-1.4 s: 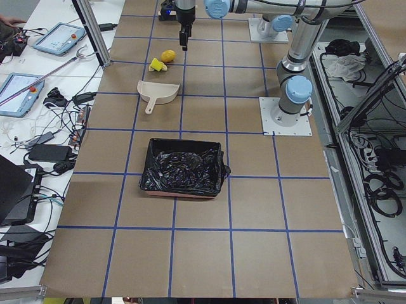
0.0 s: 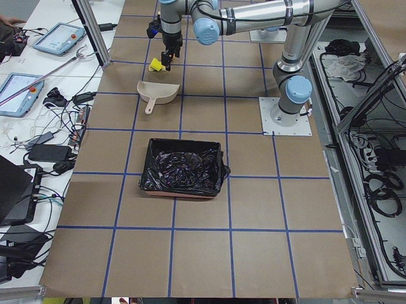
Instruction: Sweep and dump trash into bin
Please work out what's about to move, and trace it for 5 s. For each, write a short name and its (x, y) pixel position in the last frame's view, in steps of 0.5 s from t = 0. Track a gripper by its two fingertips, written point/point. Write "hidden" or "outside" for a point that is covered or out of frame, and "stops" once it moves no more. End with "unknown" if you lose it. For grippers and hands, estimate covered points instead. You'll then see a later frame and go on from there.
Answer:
robot's left gripper: (169, 70)/(177, 58) (157, 82)/(172, 73) (153, 90)/(171, 87) (144, 96)/(162, 96) (137, 96)/(155, 98) (137, 100)/(154, 102) (140, 107)/(157, 107) (142, 112)/(158, 112) (145, 111)/(157, 111) (147, 112)/(154, 112) (150, 111)/(151, 111)
robot's right gripper: outside (184, 4)/outside (189, 11)/(187, 4) (192, 12)/(189, 5) (192, 11)/(191, 8) (192, 12)/(191, 9) (192, 12)/(191, 9) (192, 9)/(191, 7) (193, 5)/(193, 3) (194, 10)/(193, 7) (194, 18)/(194, 14)

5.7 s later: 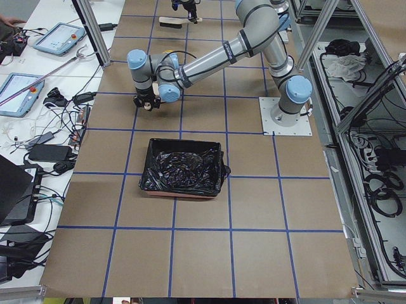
hand brush with black bristles: (177, 22) (177, 30) (177, 37) (175, 43) (173, 48) (173, 52) (172, 55) (172, 57) (172, 59) hidden hidden
robot's right gripper: (196, 25)/(196, 22) (197, 33)/(198, 29) (196, 40)/(197, 37) (193, 48)/(194, 45) (191, 54)/(192, 51) (191, 58)/(192, 54) (189, 61)/(191, 58) (189, 63)/(190, 60) (190, 64)/(191, 61) (192, 66)/(193, 63) (194, 68)/(194, 65)

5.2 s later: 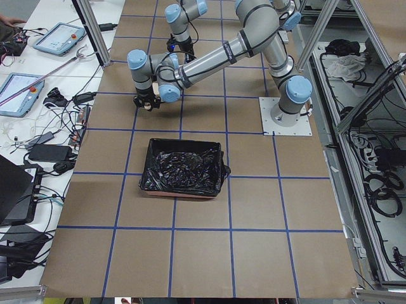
hand brush with black bristles: hidden hidden hidden hidden hidden hidden hidden hidden (169, 60) (167, 57) (164, 54)
robot's right gripper: (194, 68)/(194, 65) (195, 71)/(195, 68) (195, 74)/(195, 71) (194, 77)/(195, 75) (194, 82)/(195, 79) (195, 84)/(196, 82) (194, 85)/(196, 82) (192, 77)/(193, 74) (189, 59)/(190, 56) (184, 49)/(183, 46) (177, 48)/(177, 45)

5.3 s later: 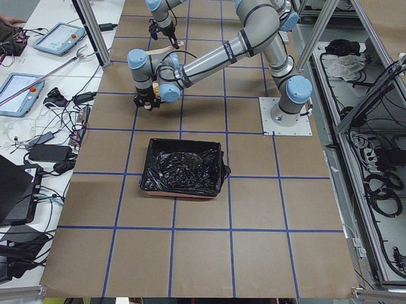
robot's right gripper: (178, 50)/(177, 46) (176, 53)/(175, 49) (176, 55)/(175, 52) (178, 59)/(177, 56) (181, 64)/(180, 61) (183, 68)/(183, 65) (184, 72)/(184, 69) (186, 76)/(186, 73) (188, 80)/(188, 77) (188, 78)/(189, 75) (188, 63)/(189, 60)

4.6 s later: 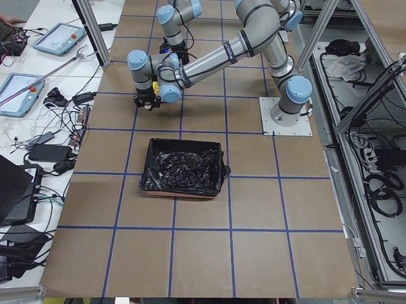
beige dustpan: (157, 92) (157, 92) (157, 92) (157, 92) (157, 91) (156, 91) (155, 90) (153, 89) (152, 89) (148, 88) (145, 88)
hand brush with black bristles: hidden (167, 50) (167, 43) (168, 31) (170, 18) (172, 12) (175, 12) stops
robot's right gripper: (189, 76)/(189, 73) (188, 58)/(189, 55) (187, 37)/(188, 35) (184, 23)/(185, 21) (187, 11)/(188, 9) (192, 8)/(192, 6) stops

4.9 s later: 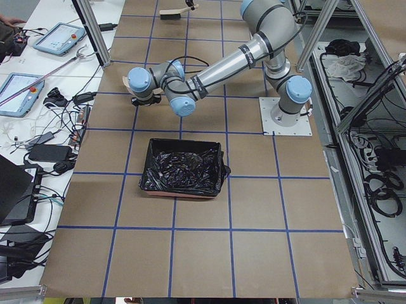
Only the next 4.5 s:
beige dustpan: (145, 87) (144, 92) (143, 97) (147, 106) (155, 119) (165, 132) (177, 144) (182, 155) (182, 165) (182, 174)
yellow sponge: hidden hidden hidden (143, 103) (151, 117) (160, 130) (171, 142) (177, 151) (179, 158) (181, 165)
yellow-orange potato-like lump: hidden hidden hidden hidden hidden (182, 128) (194, 140) hidden hidden hidden
small pale bread piece: hidden hidden hidden hidden hidden (169, 133) (180, 146) hidden hidden hidden
robot's left gripper: (148, 104)/(150, 104) (150, 108)/(151, 108) (153, 117)/(154, 116) (158, 130)/(160, 129) (166, 147)/(168, 146) (179, 161)/(181, 161) (193, 173)/(195, 173) (203, 190)/(205, 189) (202, 200)/(204, 199) (197, 196)/(199, 195)
robot's right gripper: (193, 11)/(193, 8) (193, 11)/(193, 9) (193, 12)/(193, 9) (193, 12)/(193, 8) (193, 12)/(193, 8) (192, 12)/(193, 7) (192, 12)/(193, 7) (191, 10)/(191, 5) outside outside

